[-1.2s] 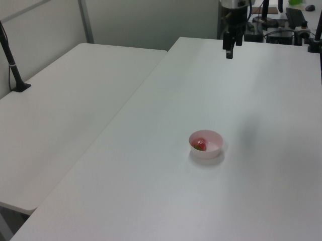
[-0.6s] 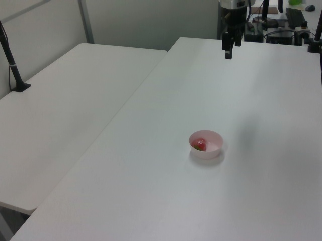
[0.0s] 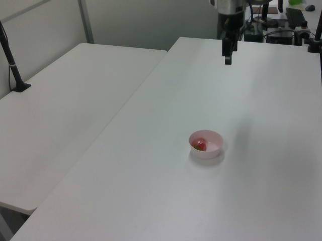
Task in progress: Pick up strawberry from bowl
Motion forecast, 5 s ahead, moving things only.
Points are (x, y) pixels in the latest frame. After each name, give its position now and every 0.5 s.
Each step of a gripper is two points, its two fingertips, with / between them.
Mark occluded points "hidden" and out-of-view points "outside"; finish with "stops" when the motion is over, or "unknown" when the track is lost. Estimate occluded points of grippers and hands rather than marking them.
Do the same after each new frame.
gripper: (234, 52)/(229, 64) (213, 83)/(210, 97) (198, 110)/(201, 125) (196, 116)/(203, 131) (197, 130)/(206, 145) (199, 138)/(208, 151) (198, 141)/(207, 154) (199, 143)/(206, 154) (198, 142)/(204, 151) stops

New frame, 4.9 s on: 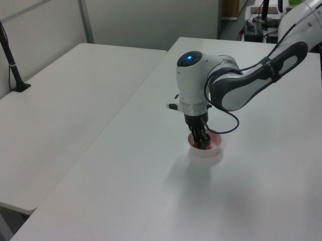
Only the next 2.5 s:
red strawberry: (202, 145) (199, 135) (210, 112) (230, 100) (250, 108) (255, 114)
gripper: (198, 143)/(203, 150) (196, 132)/(200, 139) (206, 107)/(210, 114) (227, 96)/(229, 102) (248, 107)/(250, 113) (241, 89)/(241, 101)

